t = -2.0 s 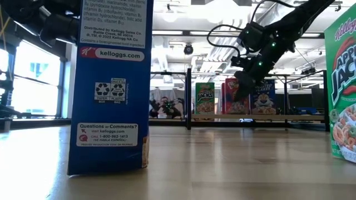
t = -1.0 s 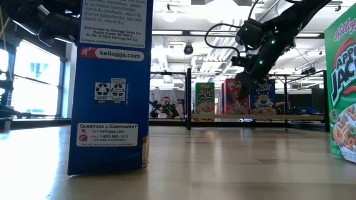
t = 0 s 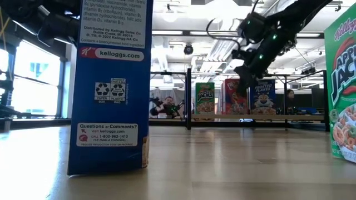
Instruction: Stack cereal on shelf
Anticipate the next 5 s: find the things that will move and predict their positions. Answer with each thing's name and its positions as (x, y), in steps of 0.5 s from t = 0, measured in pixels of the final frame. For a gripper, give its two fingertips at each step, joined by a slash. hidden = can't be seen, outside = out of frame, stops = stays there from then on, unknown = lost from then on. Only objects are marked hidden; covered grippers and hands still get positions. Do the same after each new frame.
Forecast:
green Apple Jacks box: (353, 84) (353, 84) (353, 84) (353, 84) (352, 85) (348, 84) (299, 61) (240, 61) (215, 81) (212, 92) (212, 95)
robot's left gripper: (140, 46)/(140, 46) (143, 44)/(143, 44) (148, 62)/(148, 62) (148, 62)/(148, 62) (148, 62)/(148, 62) (148, 63)/(148, 63) (147, 64)/(147, 64) (147, 64)/(147, 64) (147, 65)/(147, 65) stops
robot's right gripper: (236, 93)/(236, 93) (241, 76)/(241, 76) (269, 48)/(277, 55) outside (348, 10)/outside (338, 33)/outside (298, 19)/(328, 23) (223, 44)/(228, 50) (218, 64)/(218, 66) (216, 82)/(214, 82) (211, 80)/(210, 79)

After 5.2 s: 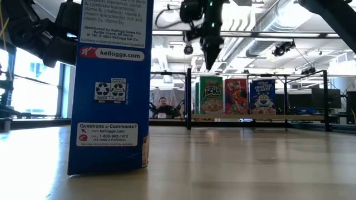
robot's left gripper: (147, 68)/(147, 68) (145, 70)/(145, 70) (146, 68)/(146, 68) (146, 68)/(146, 68) (146, 68)/(146, 68) (146, 69)/(146, 69) (146, 69)/(146, 69) (146, 69)/(146, 69) (146, 69)/(146, 69) (146, 69)/(146, 69) (146, 76)/(146, 76)
robot's right gripper: (209, 70)/(208, 69) (219, 59)/(219, 59) (210, 95)/(210, 95) (210, 106)/(210, 106) (211, 99)/(211, 99) (212, 95)/(212, 95) (213, 99)/(213, 99) (210, 97)/(210, 97) (213, 103)/(213, 103) (212, 102)/(212, 102) (206, 99)/(206, 99)

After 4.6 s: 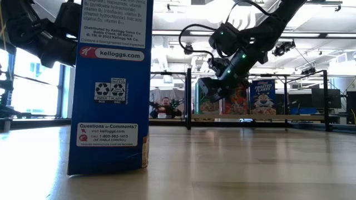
blue Frosted Flakes box: (112, 76) (112, 76) (112, 76) (112, 76) (112, 76) (112, 76) (130, 80) (133, 81) stops
robot's left gripper: (145, 71)/(145, 71) (147, 77)/(147, 77) (152, 57)/(152, 57) (154, 46)/(154, 46) (114, 41)/(104, 32) (83, 36)/(83, 35) (108, 42)/(108, 42) (1, 62)/(1, 62) (48, 65)/(48, 65) (84, 73)/(84, 73) (97, 75)/(97, 75)
robot's right gripper: (211, 101)/(211, 101) (205, 99)/(205, 99) (199, 91)/(199, 91) (200, 91)/(200, 91) (197, 91)/(197, 91) (199, 91)/(199, 91) (204, 91)/(204, 91) (205, 49)/(192, 68) outside/(154, 33) (185, 12)/(147, 40) (184, 11)/(146, 38)

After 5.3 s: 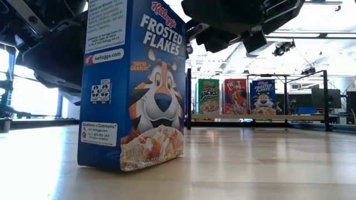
blue Frosted Flakes box: (135, 81) (134, 78) (142, 52) (176, 40) (224, 45) (260, 59) (267, 76) (268, 87) (272, 95) (277, 94) (278, 94)
robot's left gripper: (106, 77)/(106, 77) (106, 75)/(106, 75) (101, 50)/(101, 50) (101, 26)/(101, 26) (101, 28)/(101, 28) (119, 33)/(119, 33) (128, 39)/(128, 39) stops
robot's right gripper: (183, 9)/(146, 38) (175, 14)/(151, 35) outside/(152, 11) outside (221, 5)/(216, 14) (267, 34)/(267, 36) (266, 59)/(269, 60) (266, 66)/(270, 68) (264, 75)/(271, 77) (265, 76)/(273, 78) (281, 59)/(289, 61)

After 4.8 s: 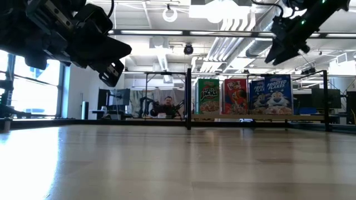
blue Frosted Flakes box: (278, 94) (278, 94) (274, 95) (270, 95) stops
robot's left gripper: (129, 40)/(129, 40) (133, 44)/(133, 44) (134, 44)/(134, 44) (133, 44)/(133, 44) (138, 48)/(138, 48) (139, 48)/(139, 48) (139, 48)/(139, 48) (154, 31)/(154, 31) (169, 42)/(169, 42) stops
robot's right gripper: (265, 63)/(273, 65) (296, 75)/(298, 75) (284, 86)/(284, 86) (281, 75)/(282, 75) (280, 89)/(280, 89) (277, 89)/(277, 89) (276, 88)/(276, 88) (282, 66)/(282, 66) (345, 40)/outside outside outside

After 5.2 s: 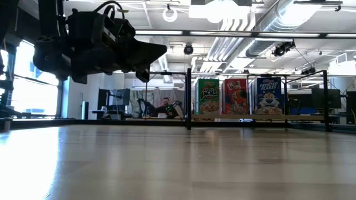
red Froot Loops box: hidden hidden hidden (335, 57) (252, 55) (246, 76) (242, 90) (242, 94) stops
robot's left gripper: (166, 41)/(166, 41) (166, 40)/(166, 40) (166, 41)/(166, 41) (161, 49)/(161, 49) (160, 49)/(160, 49) (160, 49)/(160, 49) (160, 47)/(160, 47) (160, 47)/(160, 47) (162, 49)/(162, 49) (170, 49)/(170, 49) (170, 66)/(170, 66)
robot's right gripper: outside outside outside outside (248, 45)/(248, 48) (240, 74)/(237, 75) (244, 81)/(242, 81) (243, 81)/(240, 80) (230, 55)/(229, 56) (219, 53)/(220, 54) (219, 69)/(219, 69)

